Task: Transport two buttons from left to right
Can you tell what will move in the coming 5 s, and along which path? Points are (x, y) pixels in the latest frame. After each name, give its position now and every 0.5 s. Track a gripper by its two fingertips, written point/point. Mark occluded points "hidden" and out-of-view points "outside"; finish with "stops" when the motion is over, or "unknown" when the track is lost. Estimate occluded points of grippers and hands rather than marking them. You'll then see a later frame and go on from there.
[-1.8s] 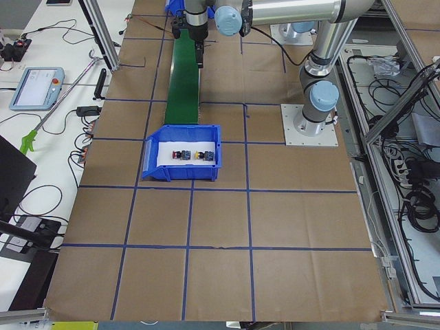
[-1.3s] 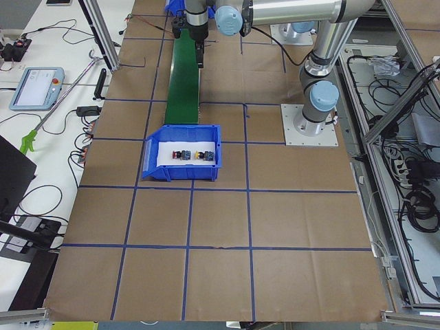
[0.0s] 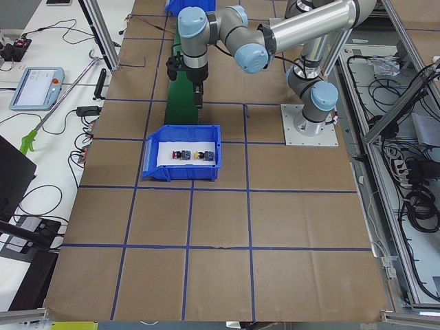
yellow push button: (204, 156) (204, 156) (204, 156) (204, 156) (204, 156) (204, 156) (204, 155) (197, 151) (190, 132) (184, 108) (177, 84)
robot's left gripper: (200, 109)/(200, 91) (208, 132)/(209, 113) (208, 145)/(208, 127) (204, 157)/(205, 139) (204, 163)/(205, 146) (206, 163)/(207, 147) (205, 161)/(206, 153) (198, 157)/(198, 150) (192, 143)/(193, 135) (183, 117)/(184, 109) (180, 90)/(180, 83)

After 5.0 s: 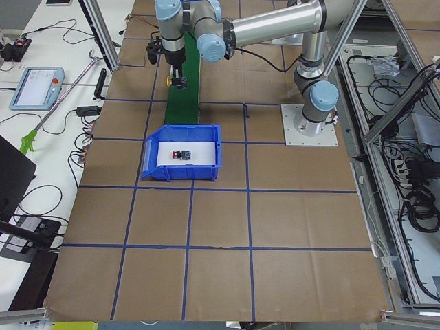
yellow push button: (177, 82) (179, 88) (181, 93) (182, 96) (182, 94) (182, 90) hidden hidden hidden hidden (184, 75)
robot's left gripper: (180, 89)/(180, 82) (181, 89)/(180, 83) (183, 99)/(182, 93) (184, 102)/(183, 94) (180, 94)/(179, 80) (184, 79)/(182, 65) (182, 86)/(181, 71) (181, 113)/(181, 96) (185, 138)/(185, 120) (181, 151)/(182, 133) (181, 159)/(182, 142)

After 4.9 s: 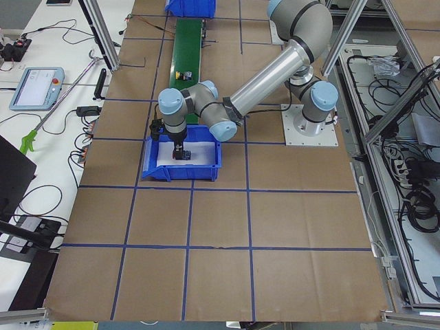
red push button: (181, 155) (181, 155) (181, 155) (181, 153) (182, 142) (183, 131) (182, 113) (180, 98) (180, 98) (179, 101) (179, 104)
robot's left gripper: (181, 158)/(181, 141) (184, 162)/(185, 145) (183, 163)/(184, 147) (182, 160)/(183, 152) (179, 153)/(180, 146) (185, 136)/(185, 128) (185, 120)/(185, 113) (184, 99)/(183, 92) (184, 100)/(183, 94) (181, 107)/(180, 101) (182, 109)/(181, 100)
robot's right gripper: outside outside outside outside outside outside outside outside outside (216, 6)/outside (194, 12)/(195, 3)

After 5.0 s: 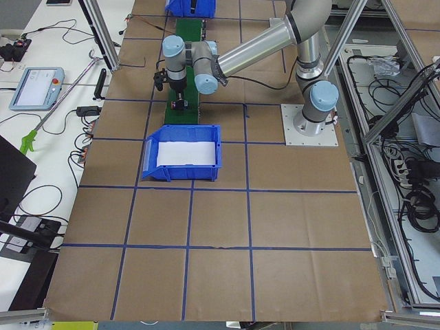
red push button: (179, 105) (180, 101) (180, 98) (181, 95) (181, 92) (181, 88) (182, 85) (182, 82) (182, 79) (182, 76) (182, 74)
robot's left gripper: (182, 109)/(181, 100) (183, 101)/(181, 87) (196, 86)/(193, 71) (208, 71)/(205, 57) (208, 68)/(206, 54) stops
robot's right gripper: (193, 13)/(194, 4) (187, 20)/(190, 11) (186, 24)/(189, 17) (187, 33)/(190, 25) (187, 38)/(190, 31) (187, 40)/(189, 34) (187, 33)/(187, 28) (187, 1)/outside outside outside outside

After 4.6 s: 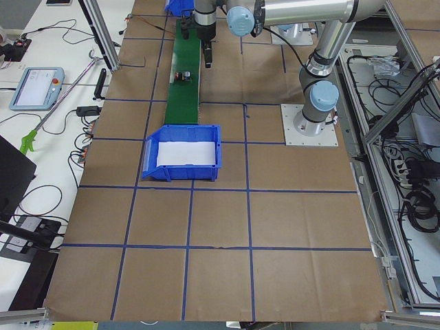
red push button: (182, 76) (182, 73) (183, 70) (183, 68) (183, 65) (184, 62) (184, 59) (184, 56) (184, 53) (184, 50) (185, 48)
robot's right gripper: outside outside (206, 5)/(205, 2) (206, 5)/(205, 0) outside outside outside outside outside outside (197, 5)/outside

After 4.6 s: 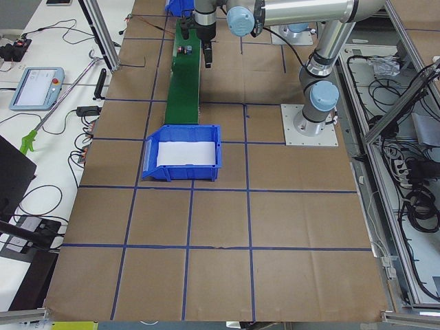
red push button: (184, 49) (185, 47) (185, 45) (185, 42) (185, 39) (185, 37) (185, 32) (184, 10) hidden hidden hidden
robot's right gripper: outside (196, 7)/outside (192, 12)/(194, 5) (189, 21)/(191, 14) (188, 31)/(189, 24) (188, 39)/(189, 32) (189, 37)/(189, 33) (187, 12)/(187, 8) outside outside outside

